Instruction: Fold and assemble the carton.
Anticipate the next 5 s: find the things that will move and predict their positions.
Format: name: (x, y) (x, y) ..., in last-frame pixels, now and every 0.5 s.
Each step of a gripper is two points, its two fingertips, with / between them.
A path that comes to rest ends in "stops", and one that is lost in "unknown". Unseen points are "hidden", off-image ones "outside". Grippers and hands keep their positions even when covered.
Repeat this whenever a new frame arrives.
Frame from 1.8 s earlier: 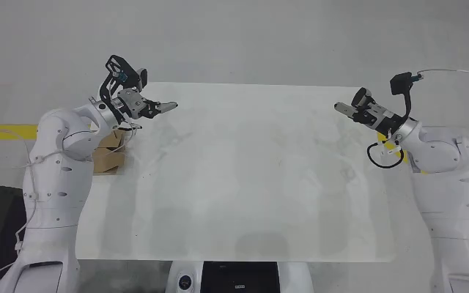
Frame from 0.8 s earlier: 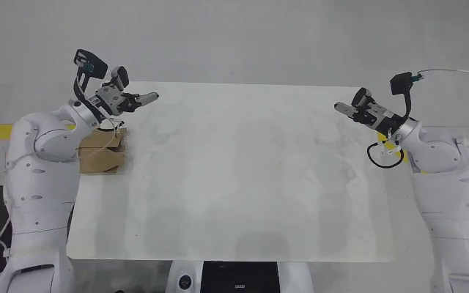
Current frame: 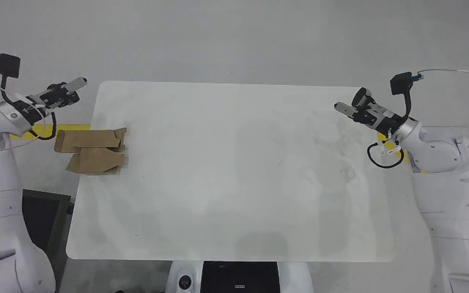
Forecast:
brown cardboard carton: (94, 150) (94, 150) (94, 150) (94, 150) (96, 146) (100, 125) (120, 98) (161, 86) (193, 98) (208, 116) (216, 136)
robot's left gripper: (73, 92)/(83, 80) (44, 105)/(49, 82) (35, 135)/(45, 108) (54, 153)/(64, 126) (64, 144)/(68, 126) (59, 104)/(59, 103) (81, 62)/(81, 62) (131, 44)/(131, 43) (175, 63)/(175, 63) (194, 78)/(194, 78) (209, 100)/(209, 100)
robot's right gripper: (335, 107)/(352, 93) (335, 107)/(352, 93) (335, 107)/(352, 93) (335, 107)/(352, 93) (335, 107)/(352, 93) (335, 107)/(352, 93) (335, 107)/(352, 93) (335, 107)/(352, 93) (335, 107)/(352, 93) (335, 107)/(352, 93) (327, 114)/(340, 98)

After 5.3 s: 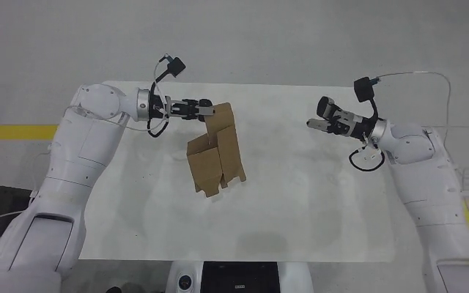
brown cardboard carton: (217, 151) (223, 160) (228, 164) (227, 162) (235, 149) (248, 129) (259, 112) (259, 109) (255, 109) (254, 110) (250, 110)
robot's left gripper: (214, 112)/(214, 112) (225, 119)/(225, 119) (231, 123)/(231, 124) (229, 123)/(229, 123) (220, 105)/(219, 108) (208, 102)/(208, 107) (212, 112)/(214, 120) (225, 124)/(227, 137) (231, 127)/(233, 138) (235, 132)/(235, 132) (230, 128)/(231, 128)
robot's right gripper: (308, 125)/(315, 104) (268, 144)/(267, 120) (246, 160)/(241, 135) (233, 153)/(233, 152) (239, 143)/(239, 143) (259, 118)/(259, 118) (275, 101)/(274, 101) (271, 99)/(271, 99) (268, 100)/(268, 100) (267, 101)/(267, 100) (277, 107)/(267, 102)

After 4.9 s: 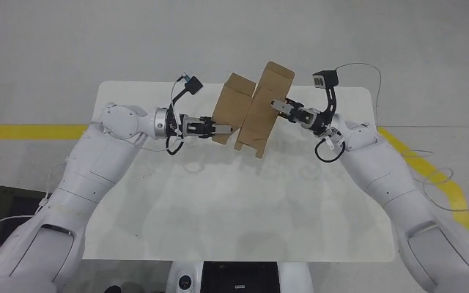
brown cardboard carton: (251, 109) (244, 119) (238, 138) (239, 149) (239, 159) (237, 163) (239, 171) (239, 169) (238, 166) (238, 164) (242, 153)
robot's left gripper: (232, 129)/(232, 129) (221, 133)/(221, 133) (214, 155)/(214, 155) (215, 169)/(215, 170) (215, 169)/(215, 170) (211, 171)/(211, 171) (215, 180)/(215, 181) (217, 174)/(217, 174) (215, 172)/(215, 172) (214, 167)/(216, 170) (198, 133)/(199, 139)
robot's right gripper: (274, 104)/(266, 99) (291, 114)/(281, 110) (295, 125)/(287, 122) (294, 131)/(287, 129) (294, 131)/(287, 129) (290, 137)/(285, 134) (282, 143)/(277, 142) (272, 158)/(266, 156) (266, 162)/(263, 160) (261, 160)/(261, 160) (270, 144)/(270, 144)

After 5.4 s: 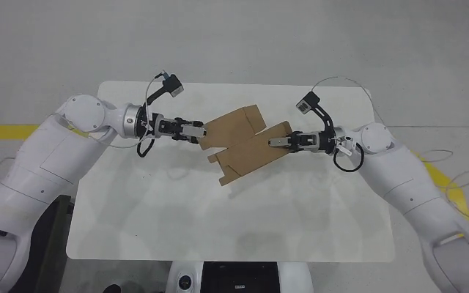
brown cardboard carton: (245, 144) (242, 139) (241, 137) (238, 138) (237, 140) (237, 139) (237, 139) (236, 138) (229, 155) (232, 157) (233, 157)
robot's left gripper: (203, 133)/(204, 132) (207, 138)/(207, 135) (205, 134)/(204, 130) (207, 132)/(204, 117) (209, 130)/(207, 116) (212, 130)/(213, 123) (212, 129)/(212, 129) (213, 128)/(213, 127) (214, 144)/(214, 144) (218, 148)/(218, 148) (220, 146)/(220, 146)
robot's right gripper: (268, 143)/(268, 143) (262, 138)/(262, 138) (260, 139)/(260, 140) (259, 139)/(259, 140) (259, 141)/(259, 141) (259, 140)/(259, 140) (259, 140)/(259, 141) (266, 138)/(267, 140) (280, 143)/(268, 138) (264, 151)/(251, 148) (258, 148)/(245, 151)

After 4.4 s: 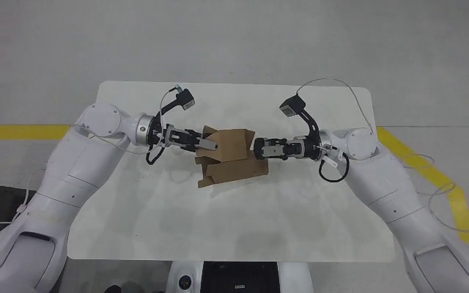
brown cardboard carton: (232, 157) (233, 157) (233, 157) (235, 156) (238, 155) (240, 156) (242, 156) (245, 155) (243, 155) (242, 156) (245, 154)
robot's left gripper: (217, 146)/(217, 146) (220, 147)/(220, 147) (221, 147)/(221, 147) (221, 149)/(221, 149) (221, 150)/(221, 150) (221, 150)/(221, 150) (222, 151)/(222, 151) (217, 148)/(207, 141) (224, 148)/(211, 139) (228, 148)/(228, 144) (226, 145)/(221, 138)
robot's right gripper: (265, 152)/(252, 149) (258, 149)/(246, 150) (254, 146)/(244, 149) (254, 141)/(245, 146) (251, 141)/(244, 146) (242, 148)/(238, 151) (238, 150)/(238, 150) (239, 149)/(239, 149) (237, 149)/(237, 149) (234, 152)/(234, 152) (240, 147)/(240, 147)

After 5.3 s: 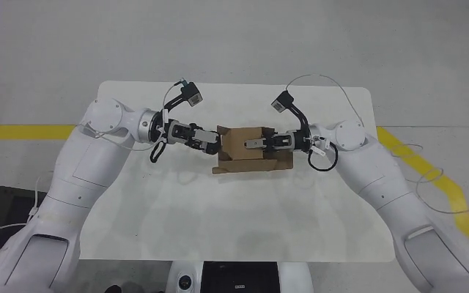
brown cardboard carton: (251, 150) (242, 167) (243, 163) (248, 145) (254, 131) (255, 128) (254, 129) (252, 129) (249, 128) (245, 123) (243, 123)
robot's left gripper: (219, 145)/(216, 137) (217, 143)/(213, 134) (221, 146)/(217, 139) (217, 144)/(215, 139) (224, 152)/(223, 150) (232, 160)/(234, 160) (214, 141)/(212, 137) (225, 154)/(225, 153) (232, 157)/(234, 157) stops
robot's right gripper: (245, 145)/(245, 145) (234, 164)/(234, 164) (230, 164)/(230, 164) (245, 138)/(245, 138) (252, 122)/(252, 122) (248, 121)/(248, 121) (248, 129)/(248, 129) (247, 125)/(247, 125) (246, 124)/(246, 124) (240, 130)/(240, 129) (238, 130)/(238, 130)

